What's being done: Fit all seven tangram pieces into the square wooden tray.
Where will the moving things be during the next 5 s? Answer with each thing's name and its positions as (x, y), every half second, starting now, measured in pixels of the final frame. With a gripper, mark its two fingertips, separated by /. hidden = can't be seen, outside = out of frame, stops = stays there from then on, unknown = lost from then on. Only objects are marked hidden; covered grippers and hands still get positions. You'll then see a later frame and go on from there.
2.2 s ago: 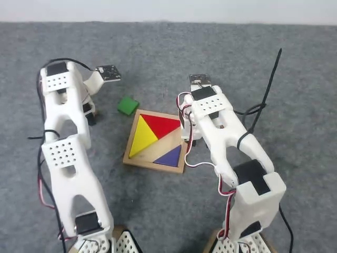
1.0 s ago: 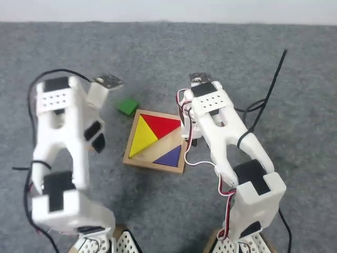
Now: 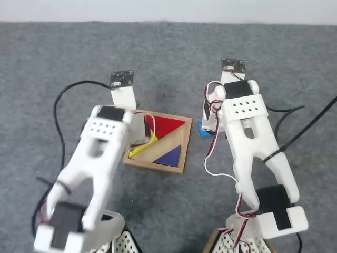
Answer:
small brown triangle: hidden (137, 152) (140, 153) (143, 153) (146, 154) (143, 153) stops
left gripper: (129, 152)/(121, 151) (140, 146)/(132, 152) (142, 147)/(135, 154) (145, 147)/(137, 155) (147, 148)/(140, 156) (144, 147)/(137, 155) (145, 146)/(136, 155) (143, 139)/(131, 154) (120, 126)/(103, 149) (93, 127)/(72, 142) (89, 135)/(70, 146)
right gripper: (214, 135)/(225, 137) (214, 135)/(225, 137) (214, 135)/(225, 137) (214, 135)/(225, 137) (214, 135)/(225, 137) (214, 135)/(225, 137) (214, 135)/(225, 137) (214, 135)/(225, 137) (210, 136)/(221, 138) (194, 146)/(204, 147) (187, 145)/(196, 145)

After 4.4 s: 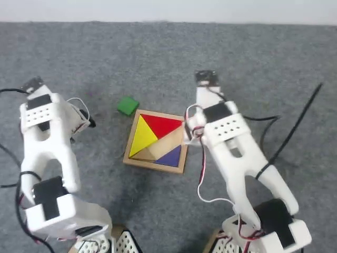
square wooden tray: (159, 141) (159, 141) (159, 141) (159, 141) (158, 142) (153, 149) (153, 154) (155, 158) stops
large yellow triangle: (143, 138) (143, 138) (143, 138) (142, 138) (142, 138) (136, 148) (137, 152) (140, 154) stops
large red triangle: (161, 125) (161, 125) (161, 125) (161, 125) (160, 126) (153, 133) (154, 138) (160, 142) stops
purple triangle: (171, 158) (171, 158) (171, 158) (171, 158) (171, 159) (168, 165) (169, 171) (170, 176) stops
small brown triangle: (143, 155) (143, 155) (143, 155) (143, 156) (143, 156) (141, 166) (141, 170) stops
left gripper: (94, 125)/(73, 141) (90, 134)/(70, 145) (86, 142)/(68, 149) (83, 149)/(67, 153) (81, 155)/(66, 157) (80, 156)/(66, 158) (82, 152)/(67, 154) (97, 129)/(77, 131) (124, 106)/(107, 104) (130, 104)/(116, 99) (133, 109)/(117, 102)
right gripper: (196, 147)/(205, 147) (189, 145)/(198, 145) (182, 144)/(190, 144) (180, 144)/(187, 143) (180, 144)/(188, 143) (176, 150)/(183, 147) (173, 153)/(181, 152) (176, 153)/(184, 155) (197, 155)/(205, 154) (201, 158)/(209, 156) (201, 155)/(208, 153)

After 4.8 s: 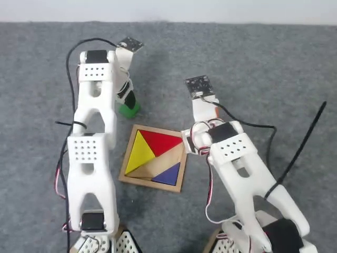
green square: (130, 109) (129, 108) (128, 107) (128, 108) (129, 109) (132, 108) (132, 108) (133, 109) (138, 106) stops
left gripper: (132, 109)/(117, 101) (134, 111)/(118, 102) (137, 113)/(119, 103) (137, 115)/(120, 104) (137, 116)/(121, 105) (137, 110)/(125, 103) (140, 114)/(124, 104) (142, 119)/(125, 105) (135, 108)/(127, 103) (140, 111)/(127, 103) (150, 117)/(130, 104)

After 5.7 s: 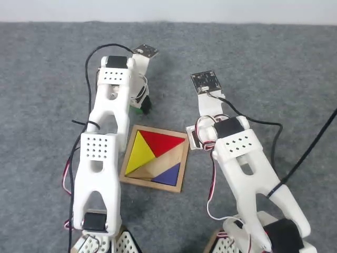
left gripper: (146, 114)/(131, 103) (144, 116)/(130, 104) (142, 113)/(128, 103) (139, 106)/(126, 98) (152, 120)/(130, 104) (153, 116)/(137, 104) (151, 114)/(137, 103) (146, 111)/(136, 103) (150, 111)/(135, 102) (159, 118)/(136, 104) (155, 117)/(136, 105)
right gripper: (204, 152)/(212, 151) (204, 152)/(212, 151) (204, 152)/(212, 151) (204, 152)/(212, 151) (204, 152)/(212, 151) (204, 152)/(212, 151) (205, 151)/(213, 150) (209, 148)/(217, 147) stops

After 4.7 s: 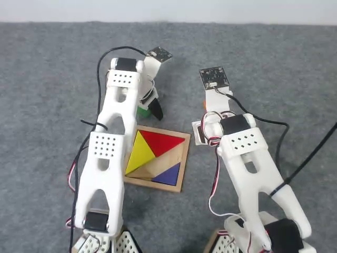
square wooden tray: (155, 158) (155, 158) (155, 158) (155, 160) (156, 166) (157, 170) (158, 173) stops
large yellow triangle: (140, 154) (140, 154) (140, 154) (139, 157) (139, 167) (141, 172) (142, 177) stops
large red triangle: (160, 142) (160, 142) (160, 142) (158, 144) (155, 149) (155, 153) (155, 156) stops
purple triangle: (170, 176) (170, 176) (170, 176) (171, 177) (175, 180) (178, 182) stops
small brown triangle: (141, 173) (141, 173) (141, 173) (142, 176) (146, 185) (150, 190) (153, 193) stops
green square: (144, 109) (143, 110) (141, 111) (142, 119) (142, 129) (142, 134) (141, 139) (139, 140) (142, 139) stops
left gripper: (160, 120)/(137, 105) (152, 116)/(136, 105) (145, 112)/(135, 105) (145, 120)/(135, 113) (144, 128)/(135, 121) (145, 132)/(135, 126) (146, 141)/(134, 133) (146, 145)/(132, 137) (144, 137)/(133, 130) (134, 124)/(127, 121) (134, 122)/(127, 119)
right gripper: (209, 147)/(217, 146) (209, 147)/(217, 146) (209, 147)/(217, 146) (209, 147)/(217, 146) (212, 145)/(220, 145) (217, 143)/(225, 144) (220, 140)/(228, 142) stops

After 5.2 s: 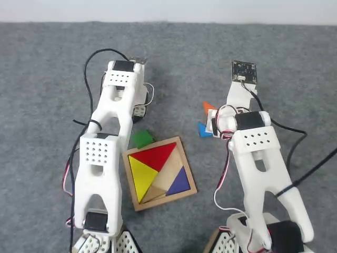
square wooden tray: (158, 173) (158, 173) (159, 174) (159, 174) (159, 174) (159, 174) (159, 174) (159, 177) (159, 180) stops
large yellow triangle: (142, 177) (142, 177) (142, 178) (142, 178) (142, 178) (142, 178) (142, 178) (142, 180) (142, 183) stops
large red triangle: (155, 156) (155, 156) (155, 158) (155, 158) (155, 158) (155, 158) (155, 158) (156, 161) (156, 165) stops
purple triangle: (180, 184) (180, 184) (180, 186) (180, 186) (180, 186) (180, 186) (180, 186) (180, 189) (180, 193) stops
small brown triangle: (153, 193) (153, 193) (153, 195) (153, 195) (153, 195) (153, 195) (153, 195) (153, 197) (153, 200) stops
green square: (143, 139) (146, 141) (162, 141) (162, 141) (162, 141) (162, 141) (160, 147) (160, 158) (161, 171) (162, 174) (165, 179)
left gripper: (135, 122)/(128, 120) (141, 135)/(134, 133) (151, 144)/(144, 141) (138, 144)/(130, 142) (91, 171)/(81, 171) (84, 191)/(76, 191) stops
right gripper: (220, 139)/(227, 140) (220, 139)/(227, 140) (220, 139)/(227, 140) (220, 139)/(227, 140) (184, 131)/(191, 130) (170, 122)/(177, 120) (166, 133)/(173, 131) (165, 149)/(172, 146) (169, 166)/(175, 161) (172, 173)/(178, 168) (172, 179)/(178, 174)

